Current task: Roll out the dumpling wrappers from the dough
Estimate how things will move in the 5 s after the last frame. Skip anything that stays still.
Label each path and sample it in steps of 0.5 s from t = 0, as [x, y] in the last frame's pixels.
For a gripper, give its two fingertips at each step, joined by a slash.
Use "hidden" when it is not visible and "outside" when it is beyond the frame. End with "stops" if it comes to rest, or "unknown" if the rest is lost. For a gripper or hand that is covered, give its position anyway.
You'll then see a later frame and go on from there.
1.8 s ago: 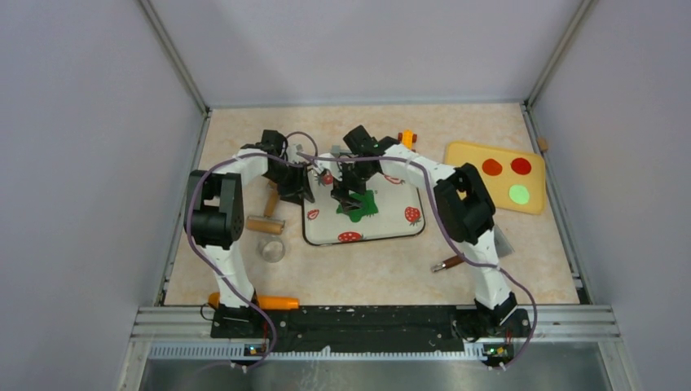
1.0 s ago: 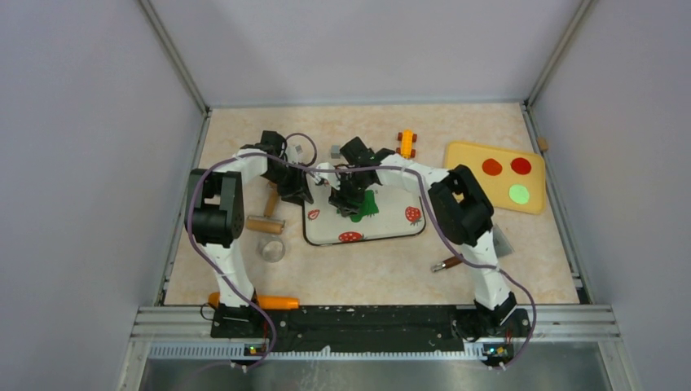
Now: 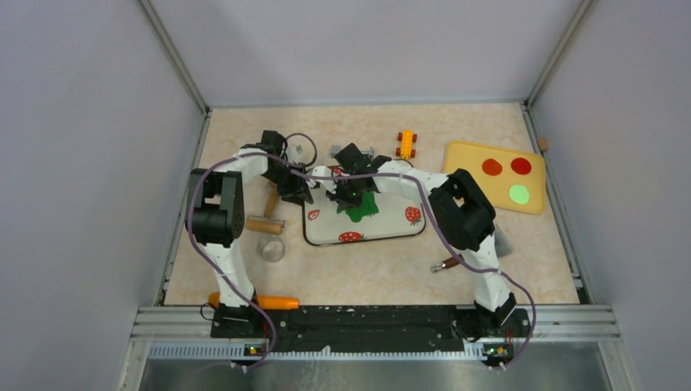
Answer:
green dough scrap ring: [360, 205] [361, 208] [366, 207] [384, 198] [391, 195] stops
robot's left gripper: [304, 203]/[312, 201] [304, 203]/[311, 201] [304, 203]/[310, 201] [304, 203]/[310, 201] [303, 202]/[311, 200] [303, 200]/[313, 198] [306, 178]/[315, 178] [336, 179]/[344, 188] [358, 181]/[364, 191] [347, 184]/[355, 193] [343, 180]/[350, 189]
robot's right gripper: [342, 208]/[342, 208] [346, 210]/[346, 210] [358, 202]/[358, 202] [395, 189]/[395, 189] [404, 174]/[404, 174] [395, 183]/[405, 175] [409, 166]/[420, 158] [462, 196]/[478, 200] [465, 242]/[484, 258] [465, 249]/[479, 261] [471, 251]/[475, 253]

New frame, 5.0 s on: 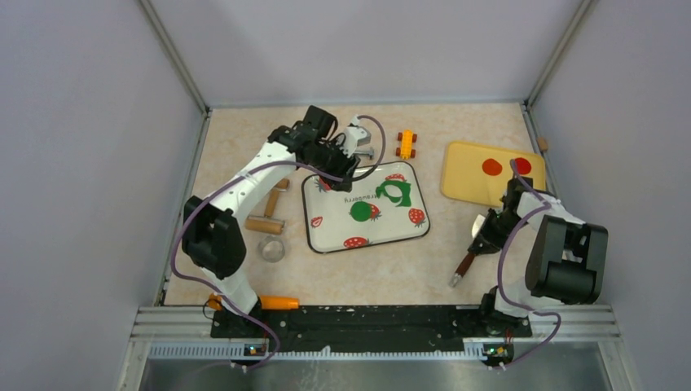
metal spatula with wooden handle: [474, 247] [472, 229] [471, 220] [477, 234] [479, 232] [482, 233] [442, 201] [406, 185] [385, 183] [368, 169] [370, 169]
robot's left gripper: [342, 180]/[350, 189] [345, 179]/[353, 187] [354, 178]/[362, 184] [352, 181]/[360, 187] [352, 182]/[361, 187] [350, 181]/[359, 188] [356, 165]/[373, 175] [374, 164]/[384, 166] [369, 166]/[369, 166] [347, 158]/[347, 158] [349, 157]/[349, 157]
robot's right gripper: [471, 250]/[475, 253] [469, 223]/[473, 224] [471, 214]/[474, 214] [475, 239]/[480, 237] [480, 240]/[490, 230] [490, 242]/[491, 241] [450, 210]/[451, 208] [412, 190]/[414, 187] [398, 187]/[400, 183] [397, 169]/[411, 173] [388, 168]/[394, 174]

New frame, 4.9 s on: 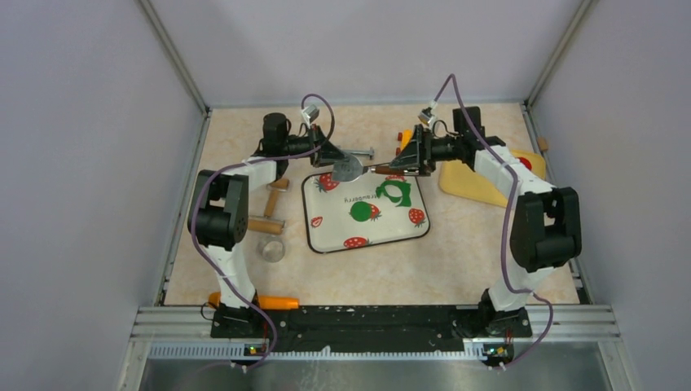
metal spatula with wooden handle: [370, 168] [370, 169] [370, 172] [390, 188] [405, 205] [411, 210] [408, 210] [404, 208] [400, 206] [397, 205] [395, 204]
robot's left gripper: [349, 157]/[349, 157] [348, 157]/[348, 157] [349, 158]/[349, 158] [317, 169]/[331, 166] [296, 195]/[311, 194] [301, 201]/[309, 201] [305, 201]/[314, 200] stops
robot's right gripper: [389, 168]/[395, 174] [387, 170]/[391, 174] [389, 178]/[390, 179] [409, 186]/[412, 186] [425, 205]/[428, 205] [429, 208]/[433, 208] [424, 209]/[428, 210] [421, 206]/[425, 207] [417, 205]/[420, 206] stops

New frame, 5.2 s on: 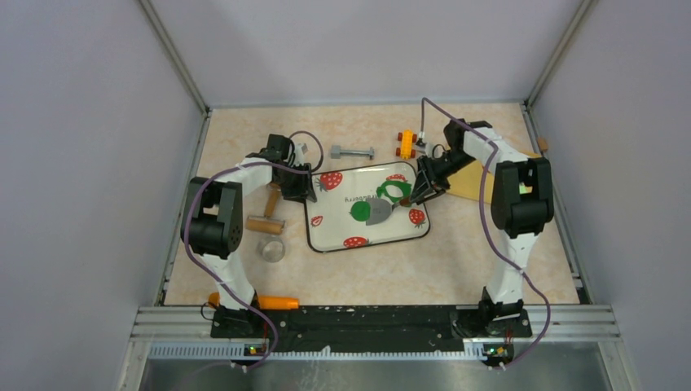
dark green dough disc: [361, 212] [361, 211] [360, 206] [361, 208] [361, 206] [360, 195] [419, 159] [470, 169] [484, 182] [485, 188] [485, 189]
metal spatula with wooden handle: [394, 204] [393, 203] [392, 199] [392, 199] [390, 198] [391, 191] [449, 166] [502, 174] [514, 184] [518, 191] [526, 187]
robot's right gripper: [411, 202]/[415, 204] [410, 201]/[413, 203] [411, 196]/[414, 198] [416, 200]/[419, 201] [407, 199]/[410, 200] [409, 192]/[412, 194] [471, 168]/[473, 171] [515, 180]/[518, 183] [530, 187]/[533, 190] [530, 193]/[534, 196] [536, 192]/[541, 195]

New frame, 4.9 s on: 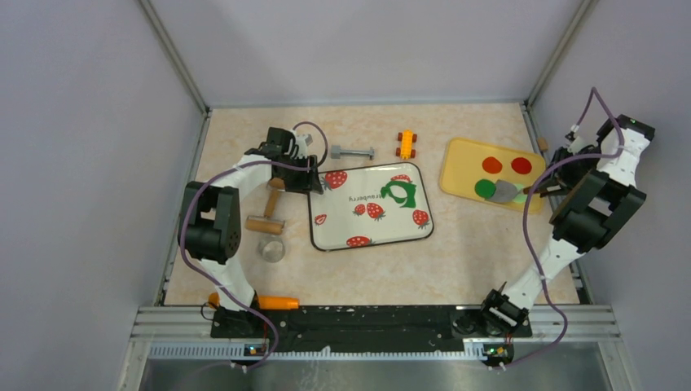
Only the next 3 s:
metal spatula with wooden handle: [524, 192] [538, 163] [441, 221] [421, 249] [417, 256] stops
robot's left gripper: [309, 191]/[322, 191] [307, 189]/[322, 189] [306, 177]/[322, 179] [303, 177]/[320, 180] [302, 178]/[320, 181] [302, 178]/[321, 181] [288, 153]/[313, 160]
robot's right gripper: [534, 192]/[539, 195] [546, 168]/[551, 171] [461, 220]/[464, 220] [443, 246]/[445, 245] [441, 247]/[443, 246] [441, 243]/[446, 240] [452, 191]/[461, 185]

